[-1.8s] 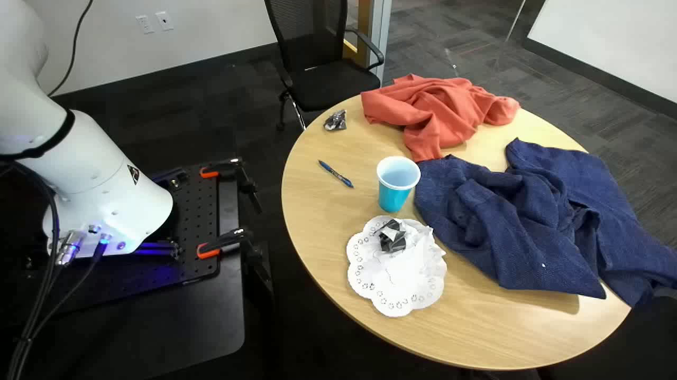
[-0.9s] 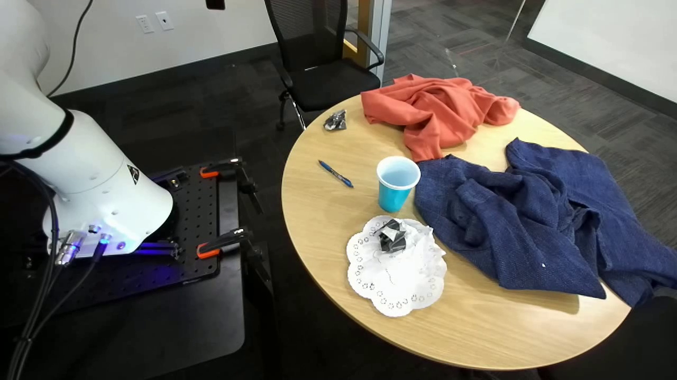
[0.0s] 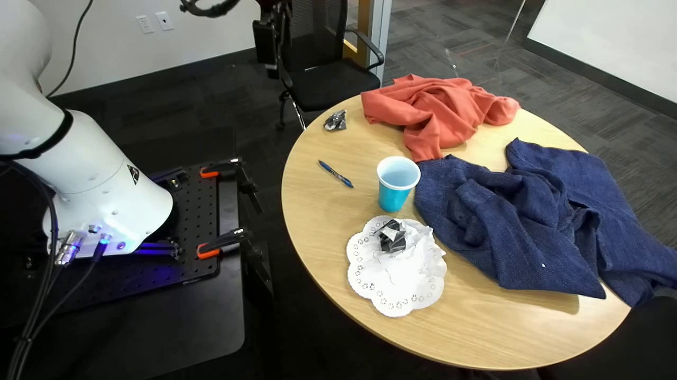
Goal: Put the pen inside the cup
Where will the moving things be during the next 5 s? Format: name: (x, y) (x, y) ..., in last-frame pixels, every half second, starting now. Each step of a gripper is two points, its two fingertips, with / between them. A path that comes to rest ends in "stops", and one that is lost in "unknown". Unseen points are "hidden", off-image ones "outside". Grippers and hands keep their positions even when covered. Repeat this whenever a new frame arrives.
gripper: (278, 77)/(287, 47) (291, 101)/(302, 73) (291, 101)/(302, 74) (303, 118)/(316, 91) (314, 141)/(332, 118) (324, 158)/(344, 138) (328, 170)/(350, 153) (329, 179)/(352, 163) (331, 183)/(354, 168) (332, 186)/(353, 173) (343, 182)/(350, 178)

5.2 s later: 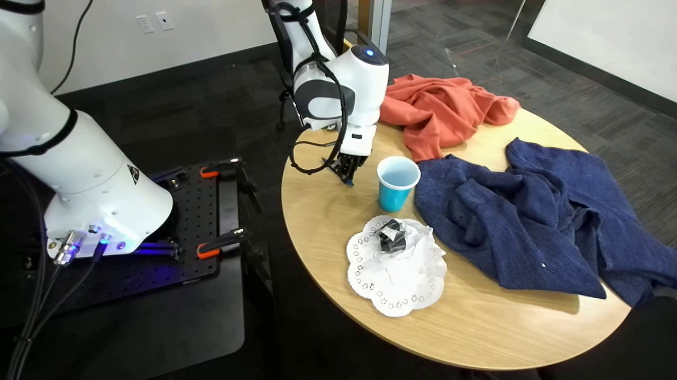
blue pen: (337, 172) (351, 152) (364, 131) (370, 124) (375, 119) (380, 116) (387, 122) (405, 127) (410, 136) (410, 138) (410, 142)
gripper: (345, 181)/(349, 178) (354, 157)/(358, 154) (374, 137)/(378, 134) (388, 124)/(392, 120) (387, 112)/(393, 108) (388, 117)/(394, 113) (393, 121)/(400, 118) (410, 123)/(416, 120) (418, 133)/(424, 129) (416, 133)/(422, 130) (412, 134)/(419, 131)

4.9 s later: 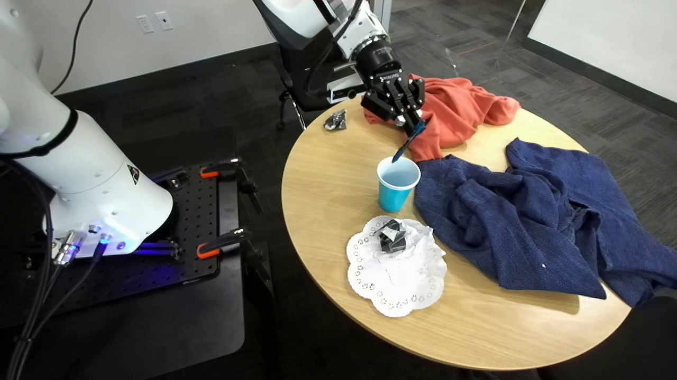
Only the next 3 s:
blue pen: (409, 142) (416, 141) (417, 142) (417, 145) (412, 158) (408, 175) (405, 189)
gripper: (413, 134)/(420, 132) (417, 131)/(424, 129) (428, 126)/(434, 124) (422, 132)/(428, 129) (417, 149)/(422, 147) (414, 164)/(418, 161) (408, 166)/(424, 157)

